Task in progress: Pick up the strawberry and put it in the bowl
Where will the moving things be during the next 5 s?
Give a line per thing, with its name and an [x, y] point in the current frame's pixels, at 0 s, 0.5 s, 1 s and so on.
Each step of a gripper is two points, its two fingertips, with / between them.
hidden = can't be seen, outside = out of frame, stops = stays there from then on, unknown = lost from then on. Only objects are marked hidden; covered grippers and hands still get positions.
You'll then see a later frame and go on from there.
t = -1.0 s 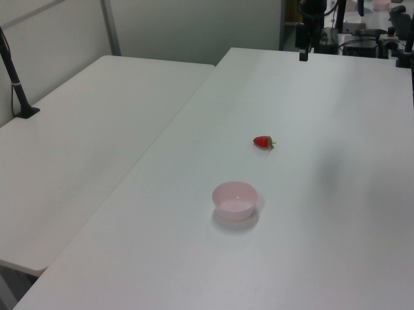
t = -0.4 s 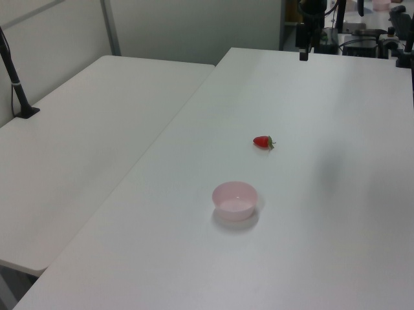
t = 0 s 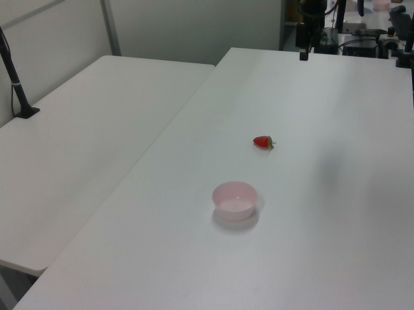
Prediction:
red strawberry: [263, 142] [263, 142] [263, 142] [263, 142] [263, 142] [263, 142] [261, 142] [250, 139] [246, 167] [238, 187] [234, 204]
gripper: [316, 48]/[305, 60] [315, 49]/[304, 62] [303, 62]/[291, 74] [288, 88]/[277, 101] [276, 118]/[264, 130] [272, 132]/[259, 144] [265, 138]/[258, 145] [252, 134]/[245, 141] [248, 162]/[242, 171] [237, 184]/[231, 194] [236, 175]/[226, 193]

